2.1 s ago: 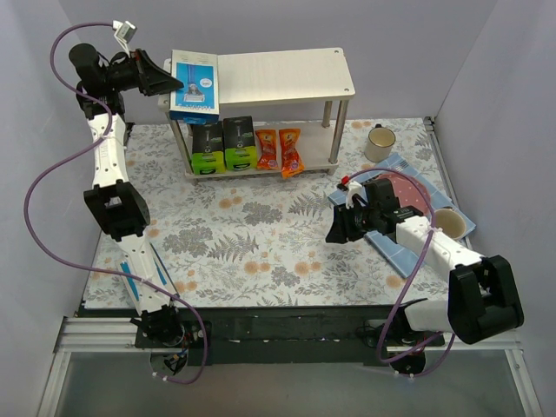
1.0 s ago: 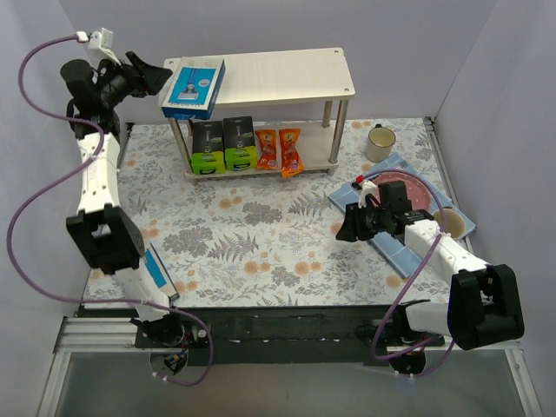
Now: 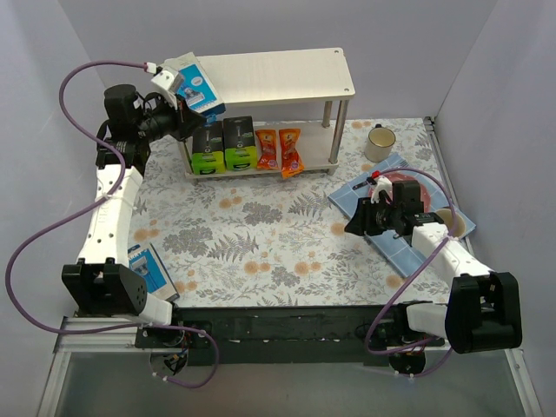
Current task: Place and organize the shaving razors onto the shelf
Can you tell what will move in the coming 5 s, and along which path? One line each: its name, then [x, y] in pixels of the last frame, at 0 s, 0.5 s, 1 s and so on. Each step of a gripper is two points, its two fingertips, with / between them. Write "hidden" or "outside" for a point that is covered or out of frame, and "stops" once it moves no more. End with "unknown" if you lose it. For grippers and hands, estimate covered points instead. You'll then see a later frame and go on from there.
blue razor box: [194, 88] [187, 83] [186, 80] stops
blue razor box: [148, 278] [148, 278] [148, 278] [148, 278] [148, 278] [148, 278] [155, 278] [179, 278] [191, 281] stops
robot's left gripper: [204, 117]/[205, 118] [193, 108]/[194, 109] [185, 106]/[186, 106] [185, 97]/[187, 98] [105, 104]/[115, 104] [107, 246]/[140, 239] [124, 283]/[155, 274] [158, 276]/[181, 274] [229, 235]/[245, 248] [165, 252]/[178, 256] [147, 277]/[165, 275]

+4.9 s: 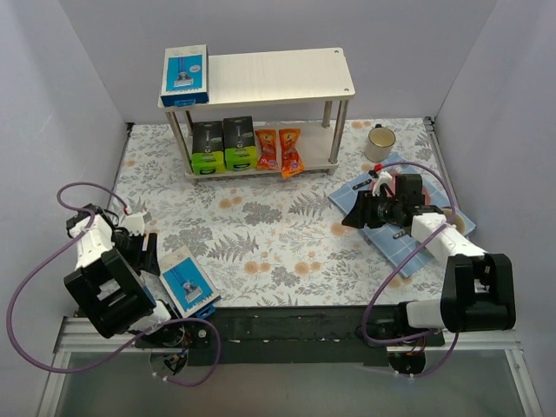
blue razor box: [189, 283] [189, 283] [199, 282] [198, 276] [214, 261] [238, 244] [240, 244] [245, 245] [252, 247] [258, 248] [262, 248]
robot's left gripper: [141, 274]/[160, 273] [161, 285]/[177, 282] [178, 283]/[192, 280] [181, 278]/[193, 274] [197, 262]/[207, 259] [215, 248]/[229, 243] [215, 249]/[233, 239] [229, 259]/[241, 245] [236, 258]/[244, 246] [240, 255]/[248, 243] [243, 250]/[252, 237]
robot's right gripper: [342, 221]/[353, 220] [286, 233]/[293, 226] [236, 251]/[244, 246] [212, 266]/[222, 264] [229, 242]/[235, 241] [256, 231]/[263, 229] [264, 238]/[275, 235] [257, 247]/[265, 246] [265, 250]/[272, 249] [272, 252]/[277, 250] [285, 252]/[289, 251]

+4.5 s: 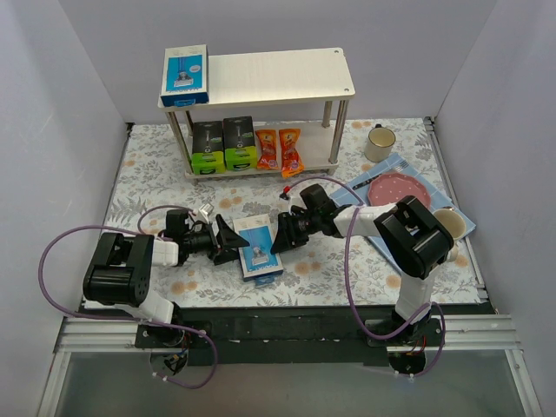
blue razor box: [258, 248] [263, 248] [267, 248] [271, 248] [271, 251] [268, 241] [268, 236] [269, 215] [282, 154] [305, 66] [311, 54]
robot's left gripper: [241, 255]/[249, 244] [243, 250]/[253, 238] [248, 253]/[258, 240] [256, 249]/[262, 241] [255, 252]/[258, 247] [253, 244]/[255, 241] [255, 238]/[256, 234] [253, 234]/[255, 227] [214, 209]/[215, 200] [215, 212]/[216, 203] [217, 222]/[218, 213]
robot's right gripper: [272, 252]/[277, 250] [285, 252]/[289, 251] [291, 251]/[293, 251] [291, 249]/[292, 249] [292, 251]/[299, 253] [291, 248]/[295, 251] [290, 257]/[292, 259] [288, 247]/[290, 248] [303, 188]/[304, 187] [325, 100]/[326, 98] [329, 90]/[331, 90]

